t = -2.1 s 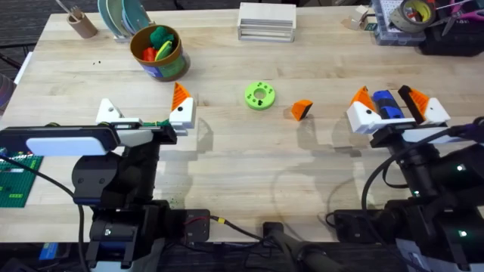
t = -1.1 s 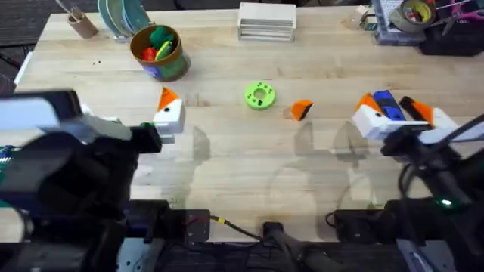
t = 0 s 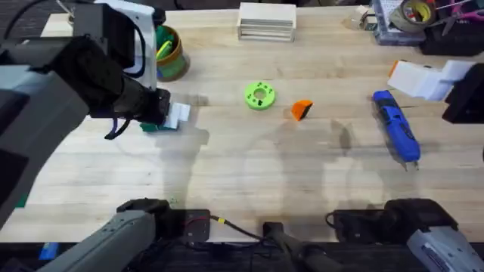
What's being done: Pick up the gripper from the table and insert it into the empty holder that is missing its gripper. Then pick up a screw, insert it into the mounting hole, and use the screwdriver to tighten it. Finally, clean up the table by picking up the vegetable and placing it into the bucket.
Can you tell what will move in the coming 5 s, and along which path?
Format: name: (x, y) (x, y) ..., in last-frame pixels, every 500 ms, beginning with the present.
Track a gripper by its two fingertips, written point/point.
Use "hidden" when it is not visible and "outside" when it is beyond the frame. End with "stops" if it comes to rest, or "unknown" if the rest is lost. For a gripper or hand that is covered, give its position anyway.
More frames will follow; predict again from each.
left gripper: (135, 107)/(184, 113) (130, 100)/(172, 108) (113, 89)/(160, 104) (117, 54)/(188, 79) (121, 19)/(216, 55) (131, 34)/(221, 69) (127, 17)/(229, 65) (144, 48)/(234, 86) (161, 76)/(239, 105) (176, 90)/(242, 118) (176, 90)/(242, 118)

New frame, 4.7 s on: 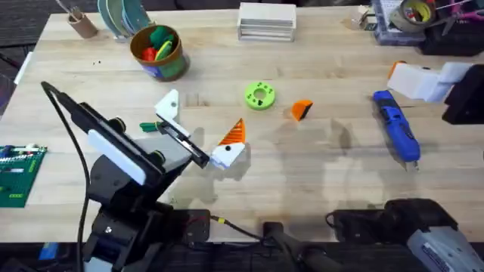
left gripper: (176, 90)/(242, 118) (176, 90)/(242, 118) (196, 98)/(255, 141) (217, 109)/(266, 166) (222, 113)/(268, 173) stops
right gripper: (391, 71)/(395, 66) (391, 71)/(395, 66) (391, 71)/(395, 66) (391, 71)/(395, 66) (391, 71)/(395, 66) (355, 80)/(358, 82) (309, 107)/(315, 110) (291, 117)/(306, 110) (297, 113)/(304, 110) (309, 103)/(314, 103) (320, 94)/(324, 97)

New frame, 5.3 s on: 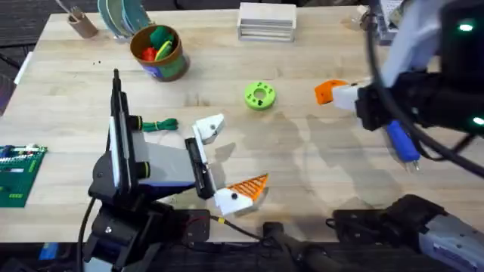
orange gripper finger: (326, 92) (285, 112) (256, 122) (244, 127) (233, 128) (227, 128) (223, 128) (226, 132) (229, 135) stops
left gripper: (223, 115)/(268, 174) (223, 115)/(268, 174) (223, 115)/(268, 174) (222, 114)/(268, 173) (221, 114)/(267, 172) (221, 114)/(267, 172) (223, 115)/(266, 172) (235, 123)/(268, 178) (248, 132)/(269, 183) (256, 138)/(269, 187) (257, 141)/(269, 190)
right gripper: (327, 88)/(330, 94) (287, 108)/(290, 114) (261, 116)/(263, 124) (248, 121)/(250, 128) (236, 121)/(238, 129) (229, 120)/(232, 128) (224, 119)/(227, 128) (226, 120)/(229, 129) (228, 121)/(232, 131) (237, 107)/(242, 120) (256, 73)/(263, 91)

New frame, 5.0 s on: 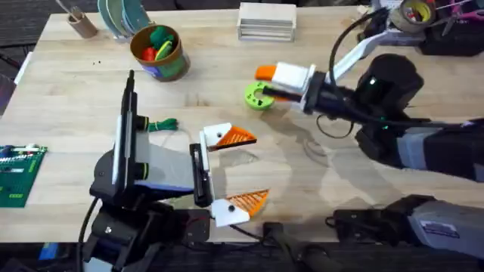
right gripper: (256, 73)/(263, 91) (259, 52)/(262, 58) (253, 75)/(256, 78) (249, 93)/(254, 93) (249, 102)/(255, 99) (255, 102)/(261, 97) (257, 104)/(263, 99) (257, 105)/(263, 100) stops

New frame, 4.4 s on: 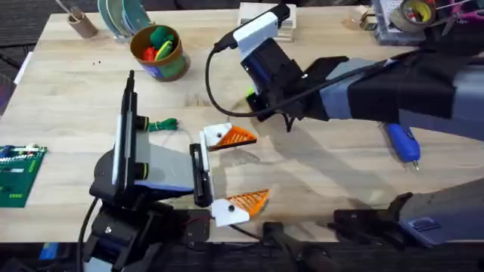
right gripper: (259, 106)/(264, 102) (260, 106)/(265, 103) (261, 107)/(265, 104) (261, 107)/(265, 104) (263, 109)/(266, 106) (263, 106)/(266, 103) (264, 103)/(267, 100) (264, 100)/(267, 97) (257, 93)/(260, 91) (248, 85)/(251, 83) (232, 104)/(235, 102)

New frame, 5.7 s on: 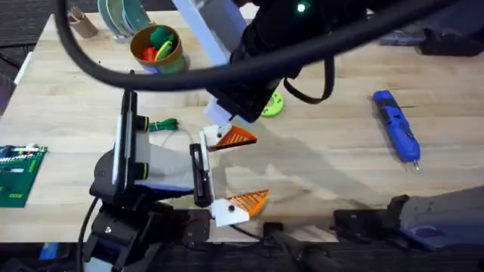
orange gripper finger: (231, 138) (231, 138) (231, 138) (231, 138) (231, 138) (231, 139) (231, 138) (232, 142) (237, 159) stops
small black screw: hidden hidden hidden hidden hidden hidden hidden (221, 140) (223, 156) stops
left gripper: (257, 141)/(269, 190) (257, 141)/(269, 190) (257, 141)/(269, 190) (257, 141)/(269, 190) (257, 141)/(269, 190) (257, 142)/(269, 190) (257, 142)/(269, 190) (259, 146)/(268, 186) (262, 162)/(264, 168) stops
right gripper: (222, 116)/(225, 114) (219, 124)/(222, 122) (219, 129)/(222, 127) (219, 133)/(222, 131) (219, 136)/(222, 134) (218, 137)/(222, 134) (224, 115)/(254, 101) (257, 78)/(297, 66) (318, 81)/(355, 82) (379, 86)/(418, 100) (397, 88)/(437, 97)

